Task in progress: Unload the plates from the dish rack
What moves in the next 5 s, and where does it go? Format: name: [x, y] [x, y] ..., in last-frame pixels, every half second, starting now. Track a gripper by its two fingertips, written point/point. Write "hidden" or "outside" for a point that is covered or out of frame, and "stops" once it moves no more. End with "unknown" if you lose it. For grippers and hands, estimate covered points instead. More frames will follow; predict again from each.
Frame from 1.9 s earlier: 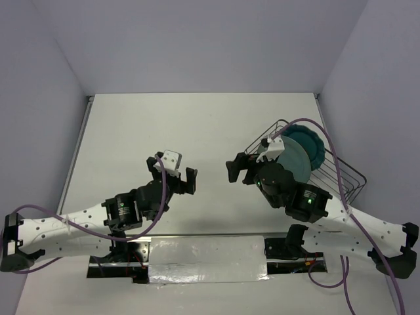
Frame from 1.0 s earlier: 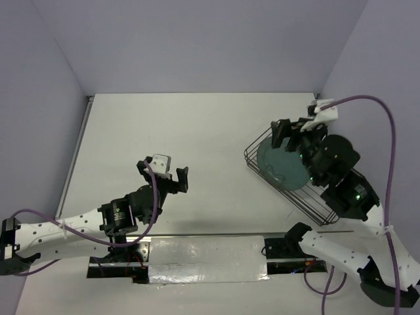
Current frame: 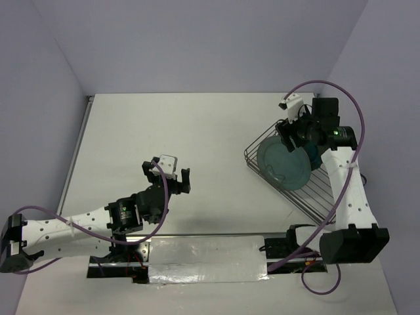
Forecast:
robot's right gripper: [283, 141]/[297, 130] [285, 145]/[297, 136] [284, 138]/[297, 128] [284, 134]/[298, 126] [285, 141]/[294, 135] [285, 143]/[291, 139] [285, 143]/[290, 140] [286, 144]/[287, 143] [287, 142]/[289, 141] [290, 140]/[291, 139] [292, 139]/[293, 138]

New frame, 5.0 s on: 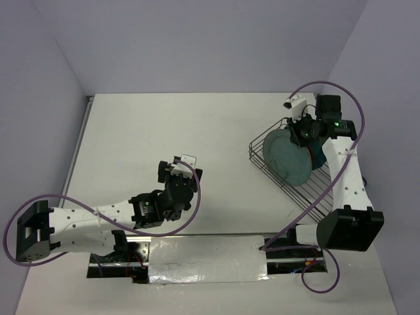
grey-green round plate: [287, 157] [290, 153] [293, 143] [299, 127] [278, 93] [228, 108] [196, 120] [198, 123] [200, 129] stops
robot's left gripper: [171, 164]/[193, 169] [171, 164]/[193, 169] [172, 164]/[193, 169] [170, 163]/[192, 167] [170, 164]/[191, 171] [165, 165]/[186, 170] [158, 163]/[179, 166] stops
robot's right gripper: [292, 139]/[293, 139] [294, 137]/[295, 136] [300, 124]/[301, 123] [308, 112]/[309, 112] [303, 82]/[304, 82] [228, 98]/[229, 98] [211, 115]/[212, 115] [215, 115]/[216, 115] [216, 121]/[216, 122] [213, 122]/[218, 125] [218, 123]/[224, 126]

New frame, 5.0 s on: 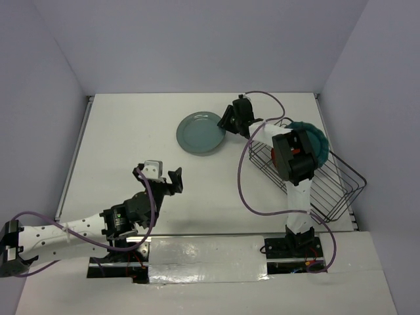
robot's right gripper: [219, 124]/[224, 127] [223, 125]/[230, 128] [224, 115]/[232, 117] [295, 99]/[306, 95] [305, 133]/[312, 130] [301, 137]/[306, 134] [301, 138]/[305, 136] [298, 140]/[304, 137] [299, 141]/[304, 138] [302, 140]/[303, 139] [303, 135]/[303, 135]

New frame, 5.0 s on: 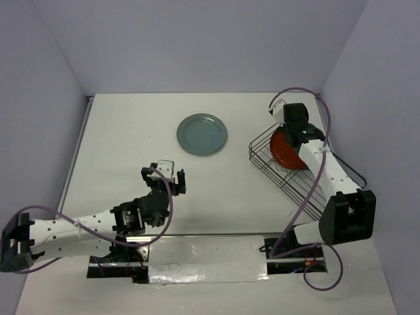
small red plate: [290, 149] [294, 136] [281, 98] [219, 143] [192, 178] [199, 185] [205, 183] stops
robot's right gripper: [303, 134]/[303, 134] [313, 122]/[313, 122] [311, 95]/[311, 95] [223, 125]/[223, 125] [212, 172]/[212, 172] [220, 186]/[220, 186] [226, 185]/[228, 185] [228, 176]/[233, 177] [267, 97]/[276, 97] [292, 111]/[311, 107] [310, 129]/[325, 125]

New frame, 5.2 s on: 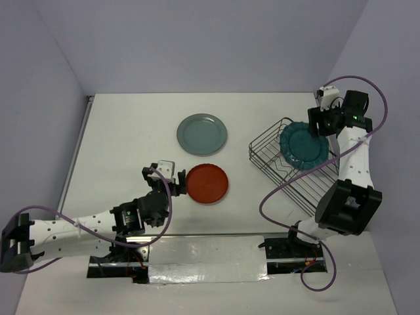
teal scalloped plate: [304, 146] [304, 146] [304, 146] [305, 145] [308, 143] [310, 139] [311, 131] [307, 112] [288, 89] [254, 88] [227, 128]
robot's left gripper: [163, 166]/[184, 169] [160, 165]/[181, 167] [159, 165]/[181, 167] [159, 164]/[180, 167] [159, 164]/[181, 167] [159, 165]/[181, 167] [159, 165]/[181, 167] [159, 164]/[181, 167] [152, 164]/[169, 164] [152, 143]/[172, 144] [168, 131]/[187, 134]
robot's right gripper: [309, 131]/[324, 126] [309, 134]/[320, 130] [312, 134]/[319, 132] [313, 134]/[318, 132] [317, 132]/[319, 131] [319, 128]/[322, 127] [323, 121]/[325, 120] [323, 111]/[326, 110] [310, 84]/[312, 84] [268, 84]/[269, 84] [247, 129]/[248, 130]

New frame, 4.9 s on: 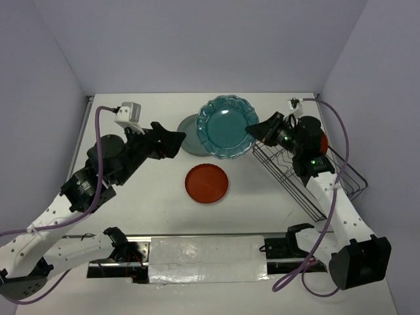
teal scalloped plate: [227, 127] [224, 142] [214, 151] [207, 156] [204, 155] [153, 137] [134, 144] [130, 155] [130, 157] stops
robot's left gripper: [166, 131]/[185, 133] [175, 141]/[194, 144] [186, 150]/[193, 151] [184, 152]/[184, 152] [184, 148]/[184, 148] [132, 140]/[132, 139] [110, 154]/[110, 153] [113, 161]/[113, 160] [112, 168]/[114, 163] [110, 178]/[118, 165] [112, 154]/[125, 140]
robot's right gripper: [247, 127]/[248, 128] [246, 139]/[247, 139] [230, 151]/[231, 151] [226, 148]/[227, 148] [223, 152]/[229, 152] [230, 154]/[236, 152] [234, 157]/[241, 154] [233, 159]/[241, 157] [232, 159]/[240, 157] [233, 158]/[241, 156] [237, 138]/[246, 138]

